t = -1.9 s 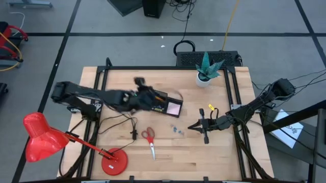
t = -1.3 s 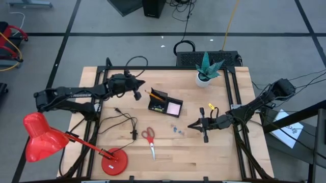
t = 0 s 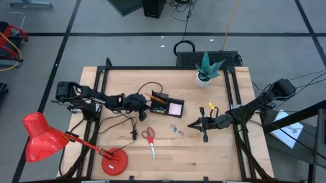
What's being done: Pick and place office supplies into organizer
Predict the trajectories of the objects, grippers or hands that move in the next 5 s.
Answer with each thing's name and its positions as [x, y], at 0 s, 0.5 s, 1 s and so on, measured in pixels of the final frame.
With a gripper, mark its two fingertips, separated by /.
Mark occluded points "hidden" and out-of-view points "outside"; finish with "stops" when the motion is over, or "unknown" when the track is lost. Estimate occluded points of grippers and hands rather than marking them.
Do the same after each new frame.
robot's left gripper: [150, 108]/[151, 108] [152, 111]/[152, 111] [153, 116]/[153, 116] [160, 123]/[159, 124] [154, 119]/[154, 120] [149, 116]/[149, 117] [151, 106]/[151, 107] [151, 103]/[151, 105] [151, 107]/[151, 109] [158, 121]/[157, 122] [164, 127]/[163, 129]
robot's right gripper: [188, 126]/[188, 126] [188, 126]/[188, 126] [188, 126]/[188, 126] [188, 125]/[188, 125] [187, 118]/[187, 117] [185, 112]/[185, 112] [187, 130]/[186, 123] [182, 133]/[181, 126] [176, 133]/[175, 126] [173, 125]/[172, 119] [178, 119]/[178, 119]

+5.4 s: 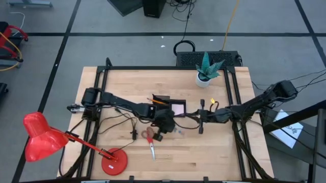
robot's left gripper: [171, 131]/[170, 132] [172, 127]/[171, 129] [166, 130]/[165, 131] [153, 145]/[152, 146] [173, 130]/[172, 132] [173, 131]/[172, 132] [175, 129]/[174, 130] [182, 135]/[181, 137] [183, 128]/[180, 135] [181, 129]/[178, 136] [181, 130]/[177, 136]
robot's right gripper: [185, 115]/[185, 115] [190, 117]/[190, 117] [190, 117]/[190, 117] [190, 118]/[190, 118] [190, 118]/[190, 118] [190, 118]/[190, 118] [190, 117]/[190, 116] stops

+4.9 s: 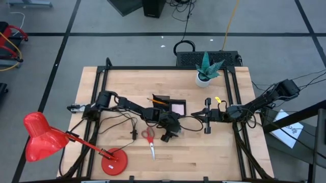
small pink clip: [183, 134] [183, 134] hidden hidden [193, 140] stops
robot's left gripper: [181, 130]/[178, 136] [182, 128]/[178, 134] [182, 132]/[180, 136] [181, 133]/[181, 133] [180, 133]/[180, 134] [180, 132]/[180, 133] [171, 115]/[171, 116] [166, 111]/[166, 112] [166, 108]/[166, 115] [172, 126]/[170, 132] [173, 122]/[171, 127]

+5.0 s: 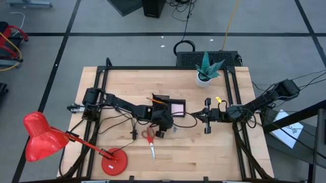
robot's left gripper: [173, 122]/[171, 127] [173, 124]/[171, 129] [172, 124]/[171, 129] [171, 128]/[171, 128] [170, 127]/[170, 127] [168, 126]/[168, 126] [173, 127]/[172, 130] [167, 124]/[166, 128] [165, 121]/[165, 121] [152, 109]/[152, 109] [151, 110]/[151, 110]
robot's right gripper: [191, 114]/[191, 114] [191, 115]/[191, 114] [191, 115]/[191, 114] [191, 115]/[191, 114] [191, 115]/[191, 114] [191, 115]/[191, 114] [191, 114]/[191, 114] [191, 115]/[191, 115] [190, 123]/[190, 122] [184, 139]/[182, 132] [190, 146]/[190, 139]

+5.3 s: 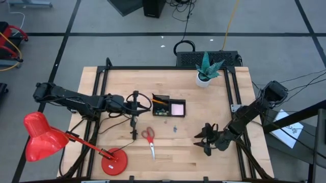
small pink clip: [193, 140] [193, 140] [193, 140] [193, 140] [192, 140] [186, 134] [176, 125] [168, 118] hidden hidden hidden
robot's right gripper: [193, 144]/[194, 138] [192, 145]/[193, 138] [192, 145]/[193, 139] [196, 142]/[197, 138] [196, 141]/[196, 139] [186, 134]/[186, 132] [174, 122]/[174, 120] [166, 115]/[166, 113] [164, 111]/[165, 109] [164, 111]/[166, 106] [162, 113]/[163, 107]

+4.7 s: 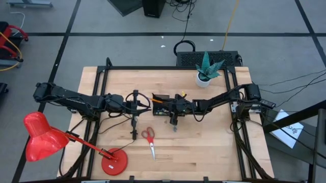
robot's left gripper: [152, 108]/[151, 109] [152, 108]/[152, 110] [152, 109]/[151, 111] [152, 109]/[151, 111] [152, 109]/[151, 111] [151, 109]/[151, 111] [151, 112]/[151, 114] [158, 113]/[158, 114] [159, 108]/[159, 110] [158, 112]/[158, 113] [153, 113]/[152, 115]
robot's right gripper: [164, 112]/[165, 106] [161, 113]/[162, 108] [161, 110]/[164, 105] [161, 110]/[163, 106] [158, 112]/[163, 104] [158, 113]/[160, 108] [158, 113]/[160, 103] [158, 113]/[160, 103] [156, 114]/[158, 103] [162, 118]/[164, 108] [170, 131]/[171, 121]

